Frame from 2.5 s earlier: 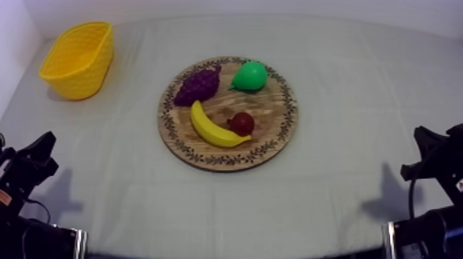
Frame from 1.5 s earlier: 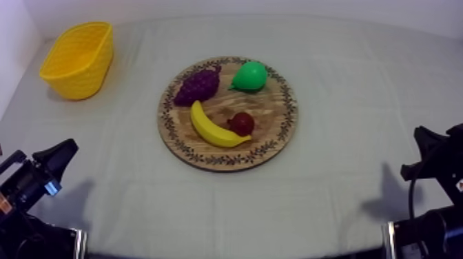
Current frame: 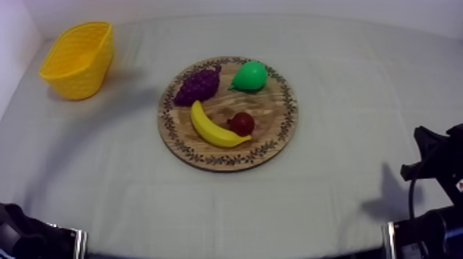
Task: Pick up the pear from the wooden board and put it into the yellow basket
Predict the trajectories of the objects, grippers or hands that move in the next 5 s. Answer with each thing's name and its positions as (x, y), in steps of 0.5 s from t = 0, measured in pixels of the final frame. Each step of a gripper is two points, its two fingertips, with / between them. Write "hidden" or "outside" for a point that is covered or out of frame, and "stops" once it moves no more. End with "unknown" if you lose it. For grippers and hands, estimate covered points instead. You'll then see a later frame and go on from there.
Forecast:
robot's left gripper: outside (235, 14)/(235, 14) (252, 17)/(252, 17) (232, 24)/(234, 26) (218, 21)/(231, 42) (217, 28)/(236, 57) (226, 42)/(245, 71) (241, 58)/(260, 85) (239, 63)/(258, 88) (239, 72)/(256, 91) (240, 70)/(257, 89)

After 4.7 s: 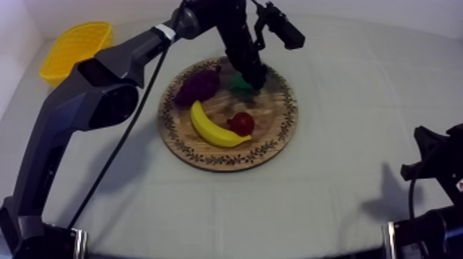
green toy pear: (247, 77) (248, 68) (234, 48) (192, 32) (124, 28) (86, 33) (86, 42) (87, 51) (87, 57) stops
robot's left gripper: (238, 73)/(255, 91) (241, 64)/(258, 84) (229, 39)/(249, 60) (180, 26)/(200, 44) (109, 27)/(130, 38) (59, 33)/(80, 38) (55, 45)/(75, 48) (59, 54)/(84, 55) (57, 53)/(85, 53) (54, 40)/(69, 39) (42, 30)/(49, 29)

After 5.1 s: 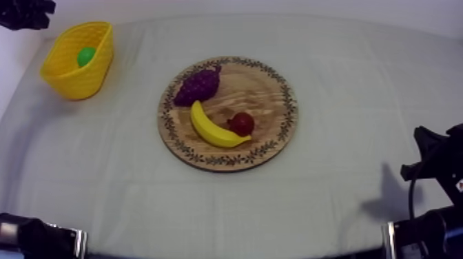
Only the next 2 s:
robot's left gripper: (40, 30)/(45, 30) (31, 43)/(32, 43) (32, 90)/(32, 90) (47, 138)/(47, 138) (47, 143)/(48, 143)

